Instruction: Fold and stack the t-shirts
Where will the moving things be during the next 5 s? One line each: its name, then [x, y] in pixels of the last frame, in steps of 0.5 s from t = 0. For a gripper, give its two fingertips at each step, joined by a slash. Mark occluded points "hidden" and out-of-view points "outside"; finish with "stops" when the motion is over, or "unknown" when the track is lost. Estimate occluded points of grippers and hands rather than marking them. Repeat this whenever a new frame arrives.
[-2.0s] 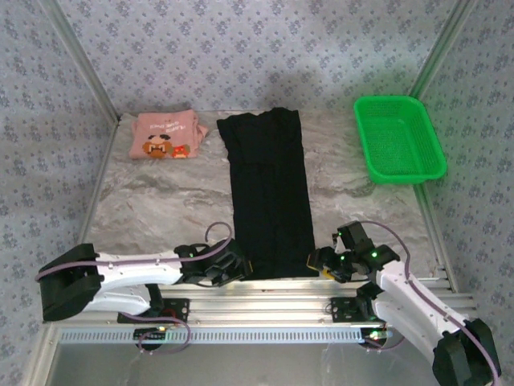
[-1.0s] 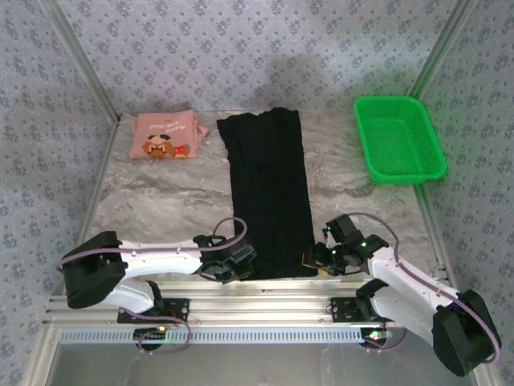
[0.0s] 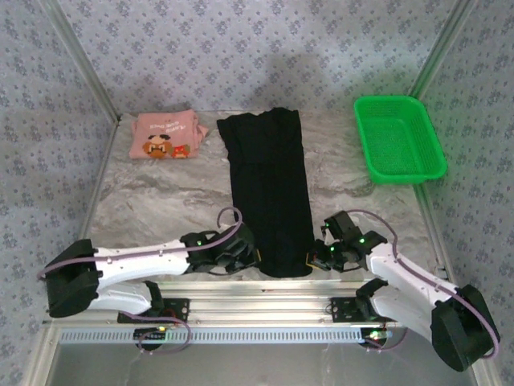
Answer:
black t-shirt: [268, 192] [266, 194] [262, 173] [261, 164] stops
robot's left gripper: [247, 245]/[247, 245] [231, 253]/[231, 253] [216, 208]/[216, 208] [212, 175]/[212, 175] [221, 164]/[221, 164] [222, 158]/[230, 154] [211, 131]/[225, 121] [200, 192]/[214, 183] [205, 203]/[218, 193] [213, 203]/[224, 194] [222, 201]/[222, 201]
robot's right gripper: [308, 264]/[308, 264] [306, 264]/[306, 264] [297, 216]/[298, 216] [292, 171]/[292, 172] [295, 165]/[295, 165] [293, 160]/[298, 164] [308, 130]/[316, 139] [295, 182]/[305, 190] [291, 200]/[302, 208] [287, 201]/[296, 208] [291, 205]/[291, 206]

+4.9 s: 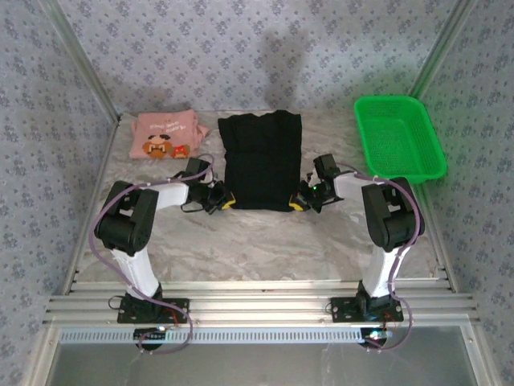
black t-shirt: [262, 161] [256, 178] [254, 202] [250, 193] [248, 186] [248, 185] [247, 180] [247, 179] [247, 178] [248, 176] [251, 172]
robot's left gripper: [223, 200]/[223, 200] [218, 221]/[218, 221] [207, 246]/[207, 246] [195, 215]/[195, 215] [198, 181]/[198, 181] [201, 169]/[201, 169] [202, 161]/[205, 158] [181, 114]/[195, 102] [200, 151]/[202, 149] [217, 159]/[221, 156] [210, 139]/[223, 128]
robot's right gripper: [291, 205]/[291, 206] [294, 220]/[295, 220] [291, 254]/[292, 254] [287, 215]/[288, 216] [286, 176]/[286, 176] [285, 166]/[285, 166] [281, 161]/[284, 163] [301, 125]/[311, 134] [277, 161]/[278, 162] [271, 160]/[272, 161] [274, 139]/[282, 150]

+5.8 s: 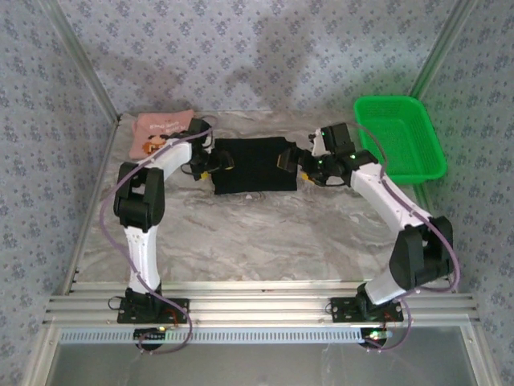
black t-shirt: [255, 165] [255, 165] [253, 162] [235, 151] [214, 140] [192, 128] [183, 126] [167, 122] [169, 121] [162, 113] [155, 110]
pink printed t-shirt: [166, 135] [166, 135] [166, 135] [166, 135] [166, 135] [166, 135] [164, 136] [154, 137] stops
robot's left gripper: [195, 173]/[217, 167] [201, 169]/[220, 167] [213, 157]/[213, 157] [196, 112]/[197, 112] [171, 115]/[172, 115] [154, 115]/[155, 115] [144, 116]/[145, 116] [127, 117]/[129, 117] [143, 114]/[144, 114] [134, 100]/[135, 100] [124, 99]/[125, 98]
robot's right gripper: [280, 165]/[302, 175] [291, 167]/[312, 176] [294, 175]/[315, 184] [293, 175]/[314, 184] [290, 176]/[310, 186] [285, 172]/[306, 182] [279, 173]/[299, 183] [275, 168]/[296, 178] stops

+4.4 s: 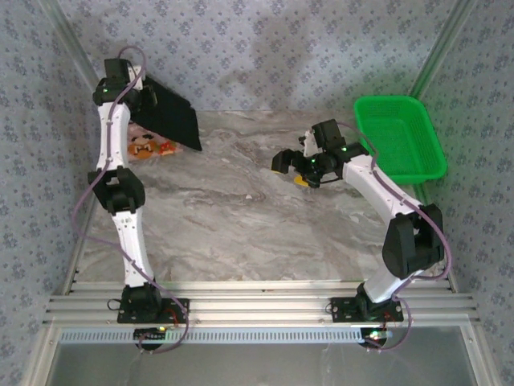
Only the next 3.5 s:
black t-shirt: [164, 115] [156, 107] [152, 121] [149, 130] stops
robot's left gripper: [136, 103]/[137, 103] [127, 96]/[129, 96] [115, 110]/[117, 109] [98, 133]/[116, 127] [99, 74]/[125, 68] [113, 177]/[145, 165] [118, 217]/[146, 205] [126, 200]/[154, 192]
robot's right gripper: [273, 170]/[294, 180] [272, 170]/[294, 180] [271, 170]/[293, 181] [265, 169]/[287, 179] [280, 168]/[302, 175] [345, 196]/[372, 205] [356, 205]/[383, 213] [346, 188]/[373, 191]

